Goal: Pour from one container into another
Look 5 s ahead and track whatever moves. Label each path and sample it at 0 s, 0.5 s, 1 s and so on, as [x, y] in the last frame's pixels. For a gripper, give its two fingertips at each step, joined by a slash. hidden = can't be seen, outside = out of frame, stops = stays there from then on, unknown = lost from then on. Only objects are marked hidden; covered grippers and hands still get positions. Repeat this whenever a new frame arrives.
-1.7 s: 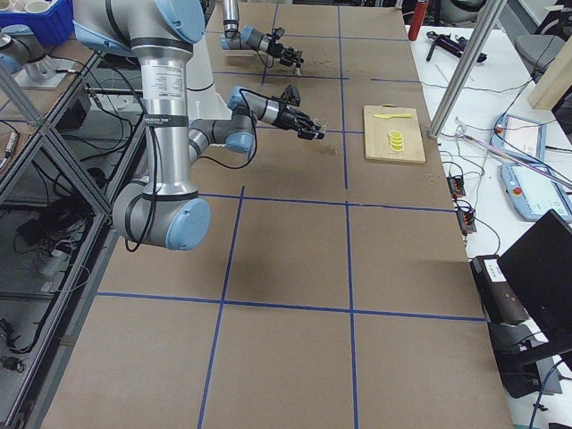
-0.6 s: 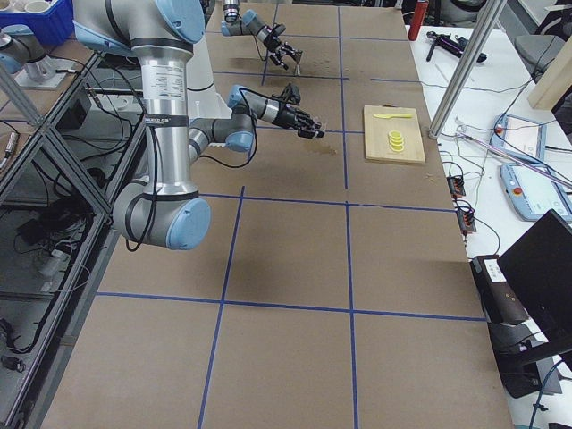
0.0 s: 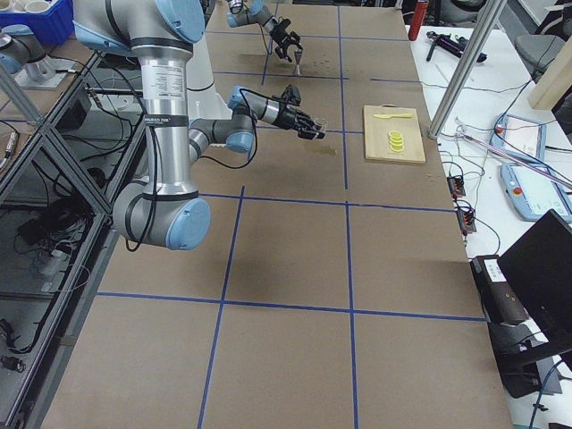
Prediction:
small clear glass cup: [320, 127] [319, 131] [319, 143] [319, 161] [318, 179] [312, 186] [305, 192] [302, 196] [300, 198] [298, 200] [296, 201]
robot's left gripper: [302, 52]/[292, 63] [314, 35]/[304, 47] [329, 25]/[320, 38] [341, 17]/[333, 28] [344, 12]/[337, 20] stops
robot's right gripper: [321, 130]/[324, 137] [322, 133]/[324, 140] [322, 139]/[324, 147] [322, 152]/[323, 160] [322, 181]/[323, 190] [317, 191]/[317, 201] [310, 191]/[311, 200] [306, 197]/[307, 206] [304, 198]/[304, 208] [303, 197]/[303, 208] [301, 194]/[302, 209]

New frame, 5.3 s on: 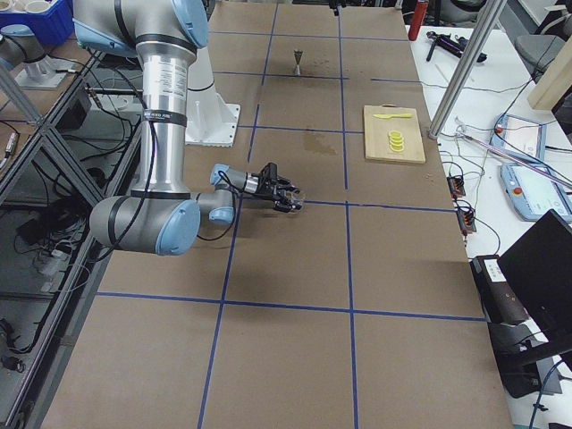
robot's left gripper: [343, 9]/[336, 17] [343, 8]/[336, 16] [342, 8]/[336, 16] [343, 7]/[336, 15] [342, 7]/[336, 15] [338, 8]/[332, 16] [332, 8]/[325, 15] [322, 9]/[316, 17] outside/[314, 8] outside outside
robot's right gripper: [300, 193]/[301, 208] [300, 192]/[301, 208] [298, 192]/[299, 209] [287, 189]/[289, 210] [282, 191]/[285, 213] [302, 207]/[305, 231] [328, 222]/[334, 248] [321, 241]/[329, 270] [314, 247]/[322, 276] stops

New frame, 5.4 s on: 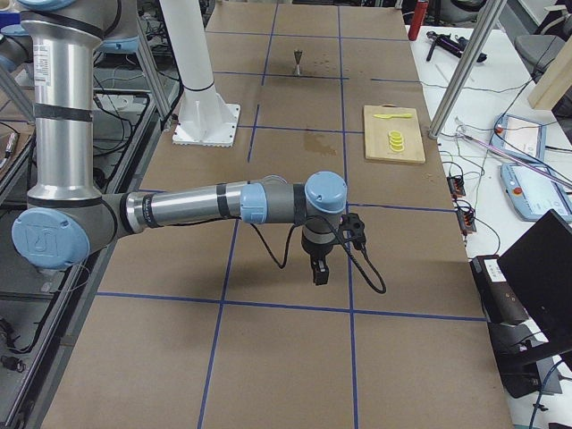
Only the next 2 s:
robot's right gripper: [310, 251]/[317, 281] [304, 264]/[309, 294] [309, 258]/[315, 288] [311, 247]/[318, 277] [310, 242]/[316, 272]

